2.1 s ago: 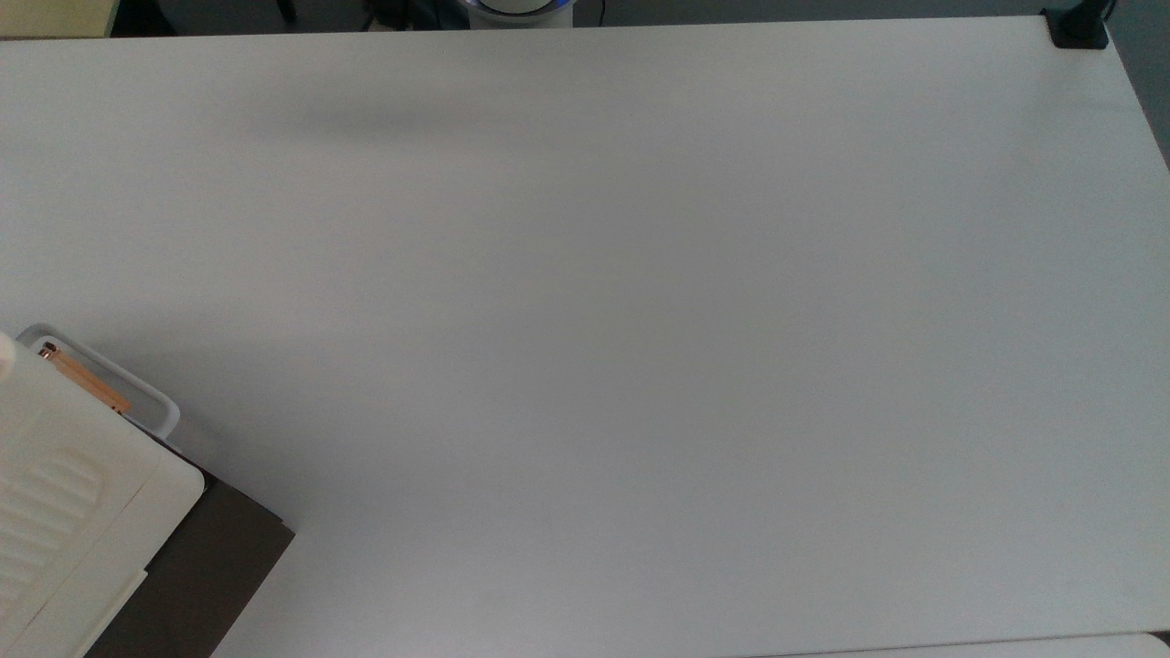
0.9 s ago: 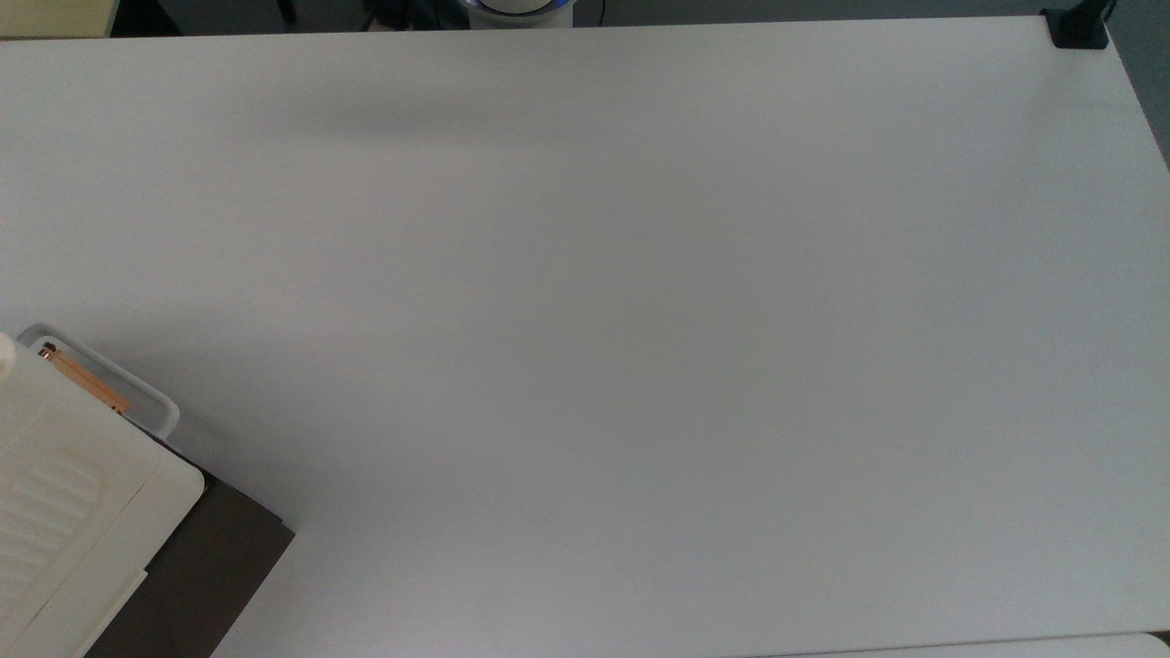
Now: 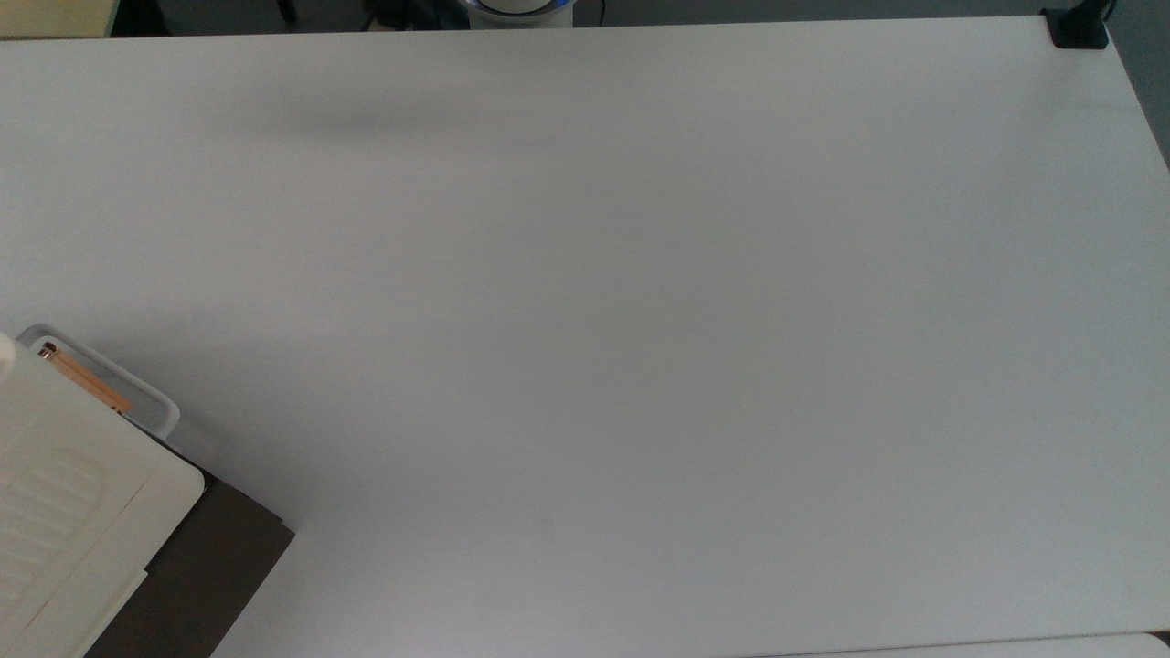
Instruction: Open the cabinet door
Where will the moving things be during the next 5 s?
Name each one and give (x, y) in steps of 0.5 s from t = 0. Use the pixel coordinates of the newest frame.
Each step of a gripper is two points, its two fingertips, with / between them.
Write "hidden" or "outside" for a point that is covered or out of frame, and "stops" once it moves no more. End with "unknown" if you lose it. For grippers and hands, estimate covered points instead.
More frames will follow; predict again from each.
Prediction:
gripper: outside outside (125, 25)/(222, 36) (37, 74)/(154, 89) (44, 192)/(160, 214) (80, 295)/(184, 326) (34, 325)/(128, 361) (18, 338)/(89, 367) (52, 357)/(87, 371) (62, 360)/(75, 364) (56, 345)/(65, 348)

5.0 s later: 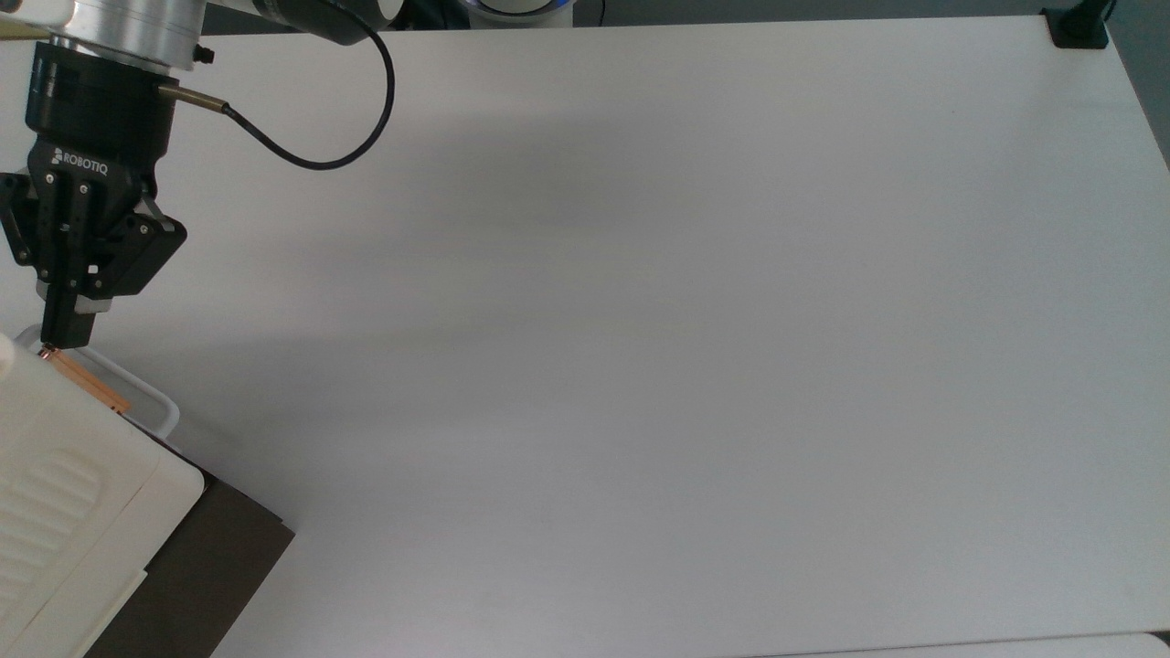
cream cabinet door with copper handle: (42, 364) (42, 364) (42, 364) (42, 364) (42, 364) (42, 364) (42, 364) (48, 351) (58, 305) (65, 220) (65, 178)
gripper: (58, 345)/(68, 349) (56, 341)/(96, 357) (56, 350)/(101, 368) (42, 354)/(103, 379) (44, 361)/(94, 381) (71, 375)/(88, 382) (72, 375)/(88, 381) (82, 367)/(98, 374) (122, 315)/(138, 321) (218, 181)/(274, 194) (236, 77)/(328, 94)

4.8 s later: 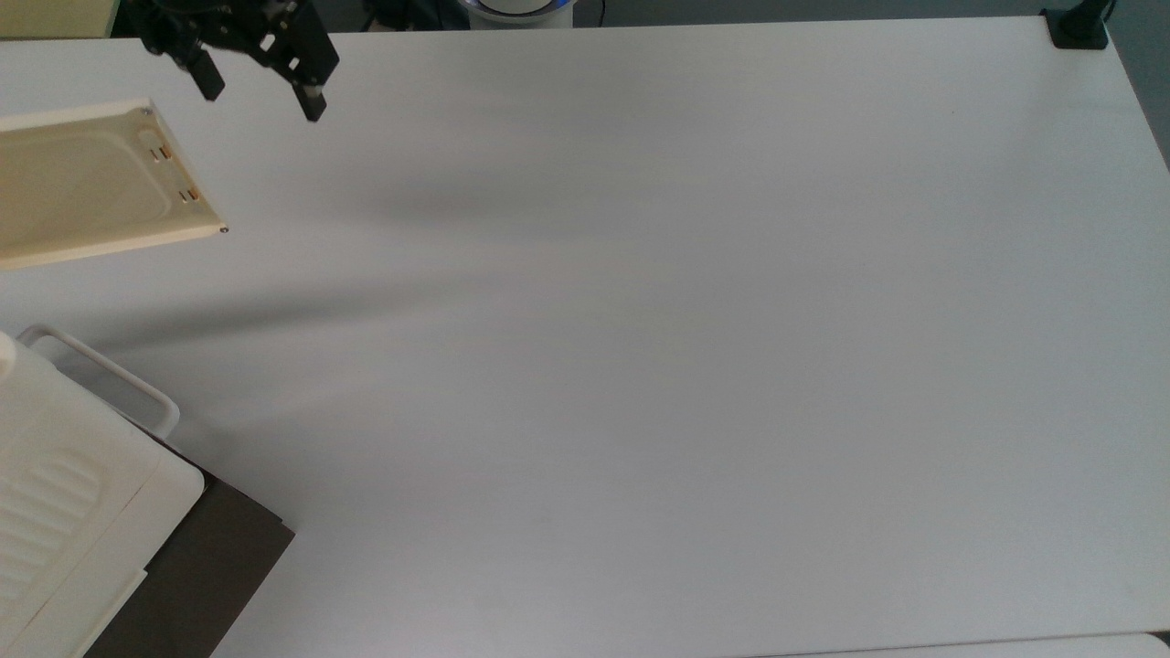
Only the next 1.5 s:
cream cabinet door with copper handle: (66, 186) (64, 161) (60, 144) (59, 136)
gripper: (224, 99)/(317, 117) (240, 53)/(334, 66) (239, 37)/(338, 42) outside

